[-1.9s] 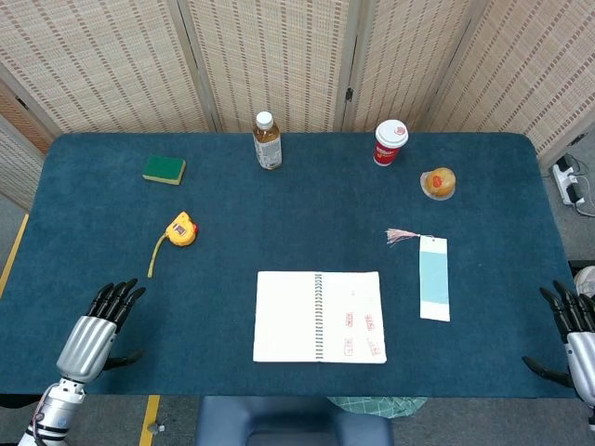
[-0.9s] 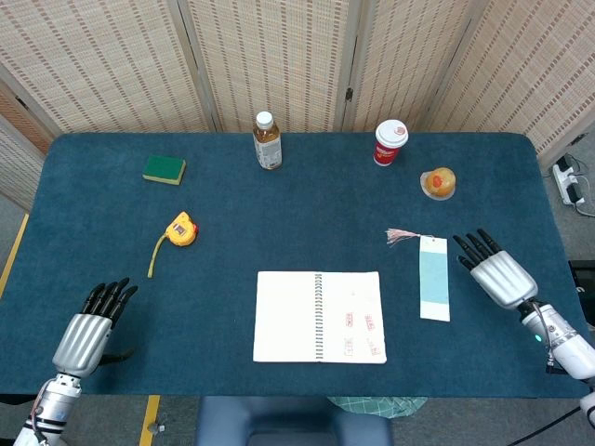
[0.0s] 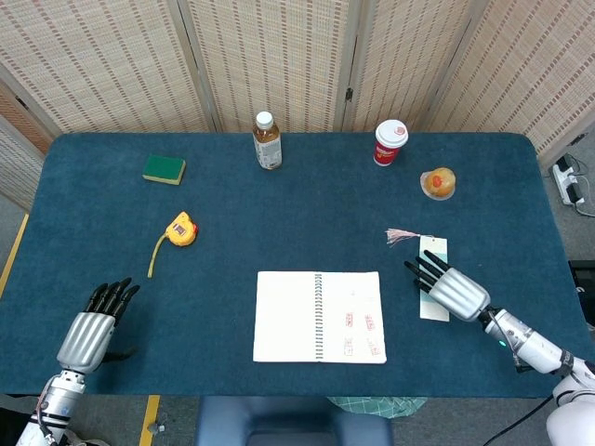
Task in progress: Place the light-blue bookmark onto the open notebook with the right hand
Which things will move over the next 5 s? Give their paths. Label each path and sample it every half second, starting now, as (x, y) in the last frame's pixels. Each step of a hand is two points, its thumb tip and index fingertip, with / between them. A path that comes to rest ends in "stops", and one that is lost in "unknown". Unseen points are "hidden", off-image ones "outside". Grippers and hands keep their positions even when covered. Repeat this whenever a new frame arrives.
light-blue bookmark with pink tassel: (432, 277) (434, 278) (431, 274) (413, 269) (372, 280) (348, 300) (346, 309) (339, 311) (332, 310) stops
left robot hand: (139, 348)/(139, 286) (138, 348)/(140, 286) (139, 348)/(141, 287) (139, 348)/(140, 287) (137, 349)/(137, 287) (132, 350)/(131, 286) stops
right robot hand: (429, 293)/(414, 281) (427, 291)/(416, 282) (425, 288)/(414, 278) (410, 285)/(398, 275) (371, 297)/(357, 290) (344, 316)/(332, 310) (339, 325)/(327, 320) (337, 329)/(322, 322) (342, 324)/(323, 311) (352, 312)/(328, 288) (350, 310)/(325, 282)

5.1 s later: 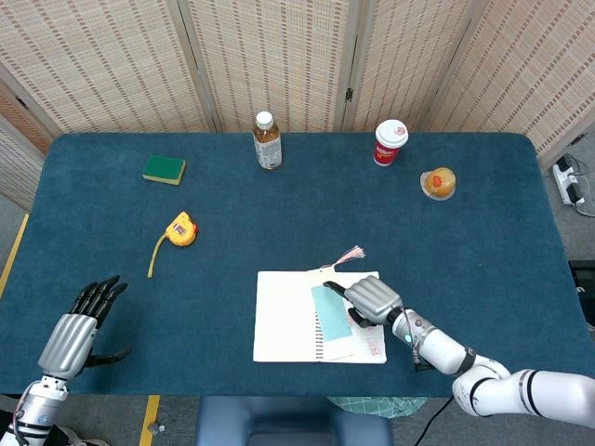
light-blue bookmark with pink tassel: (332, 310) (332, 310) (332, 310) (333, 310) (340, 311) (342, 311) (342, 311) (343, 313) (346, 318) stops
right robot hand: (349, 310)/(324, 283) (337, 308)/(313, 282) (333, 304)/(310, 277) (331, 302)/(309, 275) (342, 301)/(321, 274) (351, 297)/(330, 271) (355, 290)/(335, 265) (353, 292)/(333, 268) (359, 294)/(339, 270) (362, 299)/(340, 274) (378, 348)/(348, 324)

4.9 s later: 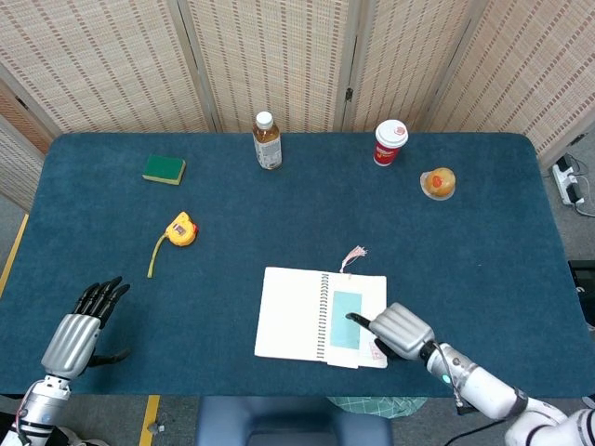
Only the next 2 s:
right robot hand: (376, 340)/(346, 316) (385, 377)/(355, 354) (386, 394)/(355, 372) (383, 388)/(353, 366) (386, 382)/(355, 359)

